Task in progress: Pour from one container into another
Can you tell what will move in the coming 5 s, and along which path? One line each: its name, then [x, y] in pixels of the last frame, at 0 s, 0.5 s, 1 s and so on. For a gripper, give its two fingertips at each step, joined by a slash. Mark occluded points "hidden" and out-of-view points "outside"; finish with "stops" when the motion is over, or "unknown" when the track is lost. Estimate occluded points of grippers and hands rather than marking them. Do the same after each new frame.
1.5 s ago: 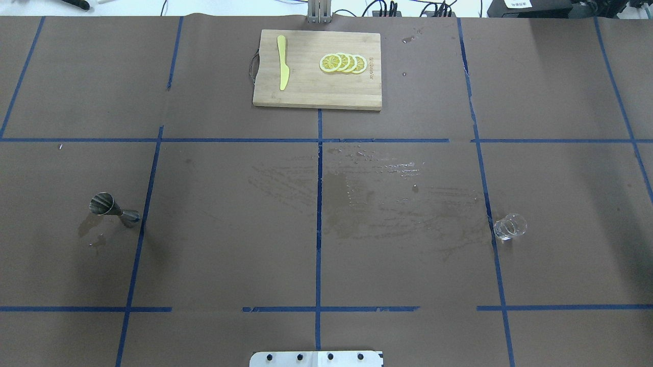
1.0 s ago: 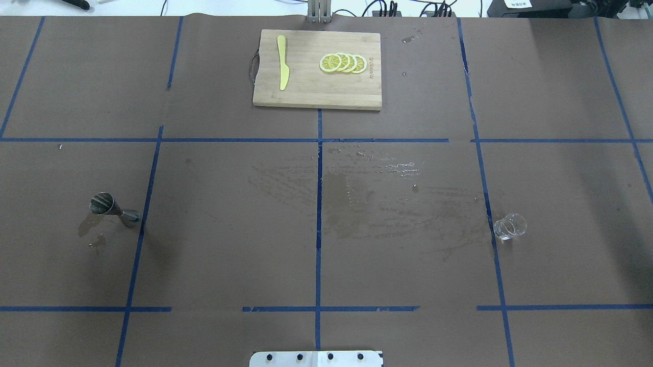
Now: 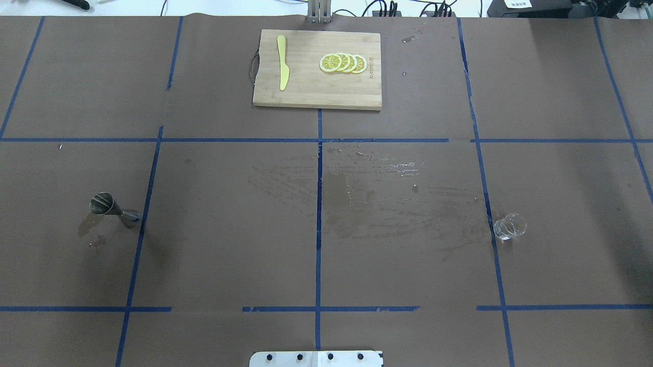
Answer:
robot's left gripper: outside outside outside [35, 120]/[73, 128] [45, 144]/[83, 147] [64, 166]/[103, 165] [51, 179]/[96, 178] [66, 191]/[110, 191] [77, 195]/[120, 195] [82, 199]/[124, 199] [86, 202]/[126, 202]

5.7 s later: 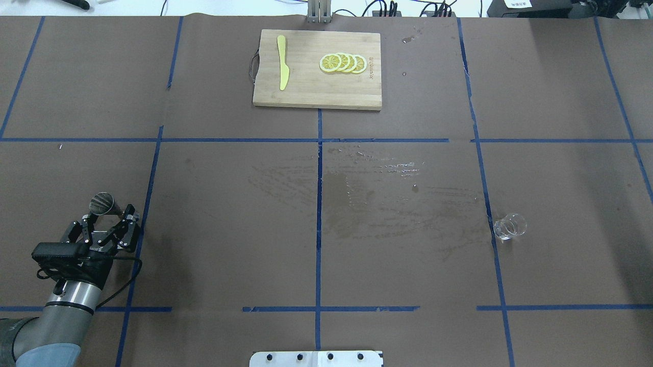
steel jigger: [113, 209] [113, 209] [112, 208] [111, 206] [114, 204] [125, 202] [128, 201] [131, 201] stops
robot's left gripper: [98, 206]/[130, 206] [99, 208]/[127, 208] [104, 207]/[125, 207] [111, 206]/[120, 206] [117, 203]/[126, 203] [128, 201]/[137, 202] [130, 200]/[138, 201] [135, 200]/[143, 201] stops
robot's right gripper: outside outside outside outside outside [613, 147]/[642, 132] [567, 167]/[599, 152] [523, 205]/[559, 191] [514, 223]/[553, 213] [520, 226]/[561, 223] [509, 228]/[550, 228]

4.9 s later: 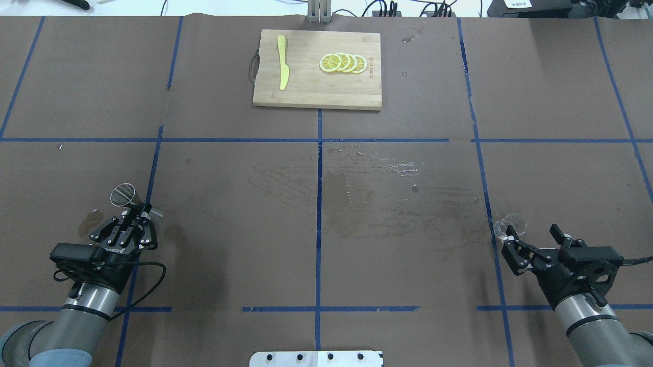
robot's right gripper: [510, 228]/[551, 227] [505, 230]/[546, 230] [499, 233]/[539, 232] [500, 235]/[540, 233] [497, 238]/[537, 236] [488, 242]/[526, 239] [488, 243]/[526, 240] [491, 237]/[528, 235] [491, 233]/[528, 231] [492, 231]/[524, 229] [491, 228]/[522, 227]

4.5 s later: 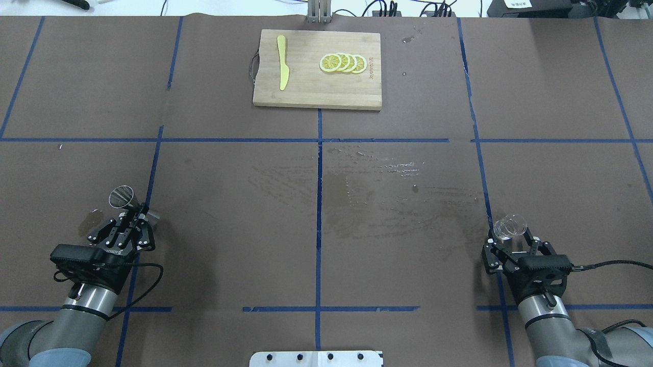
steel jigger: [134, 205] [134, 205] [134, 205] [134, 205] [134, 204] [145, 203] [187, 202] [239, 202] [269, 201] [299, 201] [319, 196]
small clear glass cup: [509, 227] [509, 228] [508, 228] [507, 227] [498, 218] [463, 203] [411, 194] [356, 185] [352, 171] [348, 157] [350, 150]
robot's left gripper: [136, 204]/[144, 204] [136, 204]/[144, 204] [136, 204]/[144, 204] [136, 204]/[144, 204] [137, 203]/[145, 204] [150, 202]/[159, 202] [202, 198]/[211, 200] [246, 202]/[255, 205] [291, 206]/[299, 209] [309, 202]/[318, 205] [321, 197]/[329, 200]
robot's right gripper: [491, 231]/[524, 229] [492, 228]/[522, 227] [491, 226]/[521, 225] [495, 224]/[521, 223] [483, 216]/[505, 213] [443, 201]/[465, 196] [373, 191]/[396, 186] [338, 187]/[362, 179] [334, 169]/[358, 160] [339, 158]/[363, 149] [343, 154]/[367, 144]

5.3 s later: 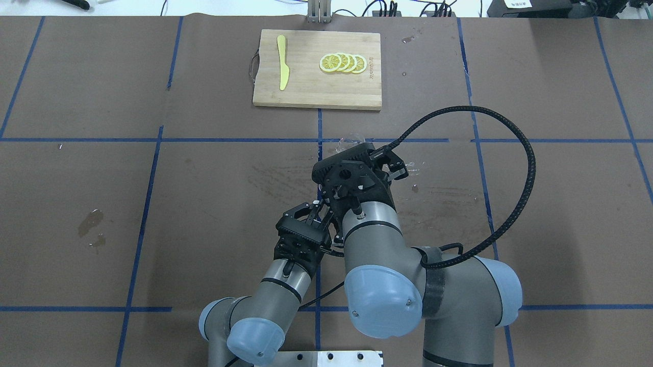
robot's left gripper: [328, 195]/[336, 198] [331, 192]/[339, 195] [332, 189]/[340, 193] [335, 188]/[343, 191] [334, 184]/[342, 188] stops
robot's right gripper: [347, 156]/[371, 146] [353, 156]/[376, 144] [356, 156]/[377, 142] [356, 156]/[376, 141] [359, 157]/[377, 141] [361, 158]/[378, 141] [364, 158]/[380, 139] [367, 156]/[381, 137] [370, 151]/[382, 131] [369, 148]/[379, 127] [371, 146]/[379, 125]

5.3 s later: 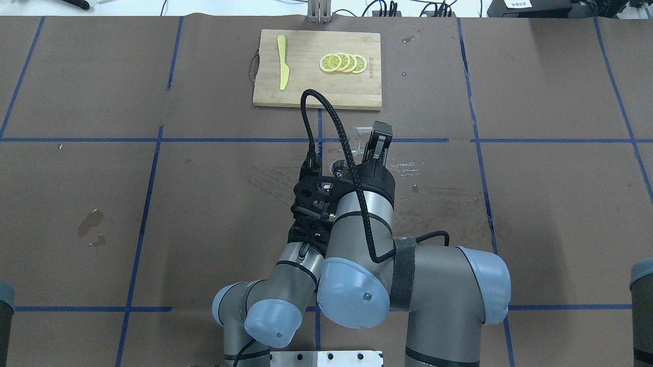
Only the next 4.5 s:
steel jigger: [342, 172] [329, 170] [316, 168] [290, 167] [214, 172] [117, 178] [87, 184] [87, 190] [88, 197] [89, 203]
small clear glass cup: [363, 142] [364, 140] [365, 137] [375, 139] [423, 156] [455, 166] stops
robot's left gripper: [337, 180]/[345, 184] [337, 180]/[346, 183] [334, 176]/[342, 180] [292, 171]/[300, 174] [220, 172]/[228, 175] [115, 176]/[124, 178] [90, 182]/[98, 184] [88, 191]/[96, 193] [90, 197]/[99, 199] [92, 200]/[100, 202]
robot's right gripper: [372, 145]/[379, 123] [369, 142]/[377, 121] [358, 141]/[375, 123] [365, 143]/[390, 133] [412, 159]/[437, 152] [442, 170]/[466, 165] stops

